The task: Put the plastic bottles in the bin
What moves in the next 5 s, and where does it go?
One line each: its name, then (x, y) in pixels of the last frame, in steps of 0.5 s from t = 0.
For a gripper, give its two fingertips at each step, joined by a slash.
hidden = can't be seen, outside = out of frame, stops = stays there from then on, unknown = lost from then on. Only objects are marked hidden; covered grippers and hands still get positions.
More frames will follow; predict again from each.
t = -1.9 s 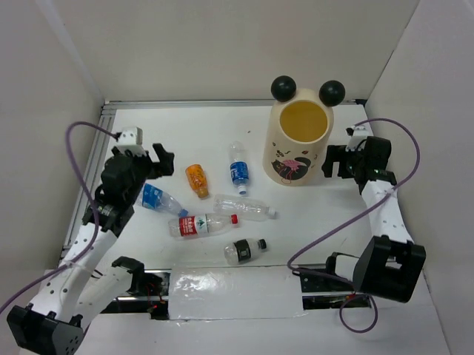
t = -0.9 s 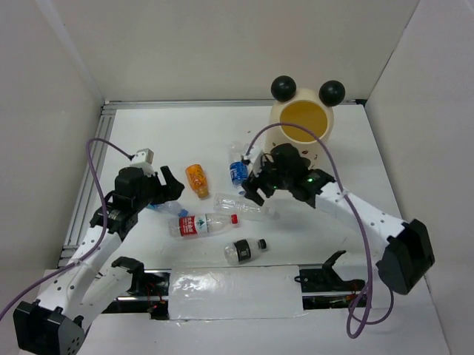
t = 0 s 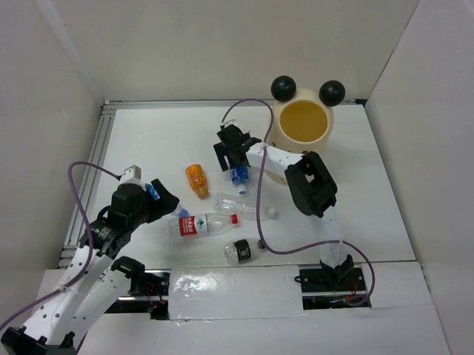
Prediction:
blue-label bottle with white cap: (238, 167) (232, 161) (256, 113) (285, 107) hidden hidden hidden hidden hidden hidden hidden
blue-label bottle with blue cap: (159, 200) (159, 200) (159, 200) (159, 200) (159, 200) (160, 196) (163, 190) (174, 143) (253, 106) (298, 89) hidden
robot's left gripper: (157, 208)/(177, 199) (155, 225)/(171, 206) (157, 225)/(172, 205) (158, 221)/(173, 200) (152, 222)/(167, 201) (154, 210)/(170, 192) (162, 206)/(177, 189) (181, 165)/(185, 162) (255, 120)/(258, 122) (300, 101)/(305, 104) (295, 101)/(319, 112)
robot's right gripper: (228, 165)/(249, 158) (218, 163)/(230, 155) (247, 115)/(248, 94) (283, 116)/(284, 94) (284, 125)/(286, 94) (289, 140)/(291, 106) (291, 143)/(294, 110) (307, 132)/(310, 116) (318, 137)/(322, 129) (318, 148)/(330, 131) (312, 166)/(325, 139)

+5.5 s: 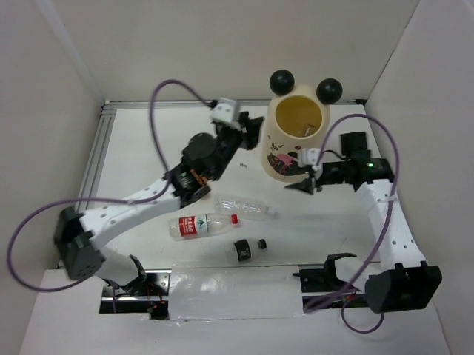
clear unlabelled bottle: (244, 208) (243, 204) (242, 200) (250, 153) (277, 117) (298, 125) (302, 128) (303, 129) (303, 129) hidden (304, 129)
red-label bottle with red cap: (202, 225) (201, 225) (199, 225) (199, 225) (199, 225) (199, 225) (201, 225) (240, 161) (272, 106) (295, 114) (295, 123)
robot's left gripper: (247, 111)/(262, 116) (175, 210)/(197, 203) (162, 234)/(183, 221) (177, 241)/(192, 220) (190, 231)/(201, 208) (183, 236)/(196, 214) (188, 223)/(192, 217) (229, 154)/(241, 148) (276, 66)/(292, 64) (277, 82)/(307, 84) (221, 102)/(237, 101)
robot's right gripper: (285, 187)/(285, 174) (233, 210)/(232, 187) (224, 217)/(226, 199) (204, 169)/(200, 155) (268, 107)/(266, 88) (282, 120)/(283, 91) (289, 134)/(291, 101) (311, 152)/(321, 120) (313, 178)/(313, 178) (308, 194)/(315, 170) (271, 248)/(257, 224)

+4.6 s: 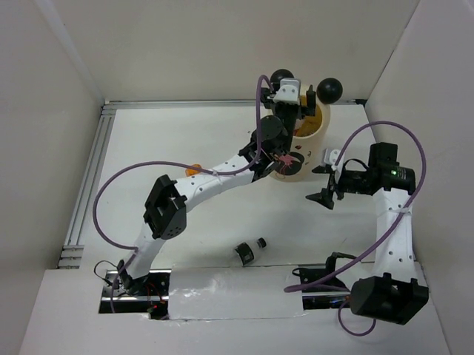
small black-label bottle: (246, 252) (246, 252) (246, 252) (243, 225) (251, 154) (292, 121) (295, 123) (297, 128) stops
small orange bottle: (197, 180) (197, 180) (197, 180) (197, 180) (197, 180) (197, 180) (197, 180) (198, 180) (252, 127) (296, 112) (297, 119)
robot's left gripper: (279, 83)/(310, 85) (199, 111)/(214, 108) (154, 195)/(177, 182) (163, 186)/(182, 172) (177, 181)/(195, 168) (181, 181)/(199, 169) (186, 182)/(205, 171) (194, 173)/(202, 170) (244, 121)/(257, 121) (294, 101)/(308, 105) (288, 97)/(315, 105)
robot's right gripper: (305, 197)/(311, 172) (267, 251)/(252, 228) (248, 264)/(232, 245) (240, 255)/(228, 241) (243, 159)/(241, 136) (282, 129)/(286, 106) (291, 126)/(295, 101) (313, 136)/(321, 109) (326, 129)/(326, 129) (321, 159)/(321, 159) (315, 176)/(325, 158)

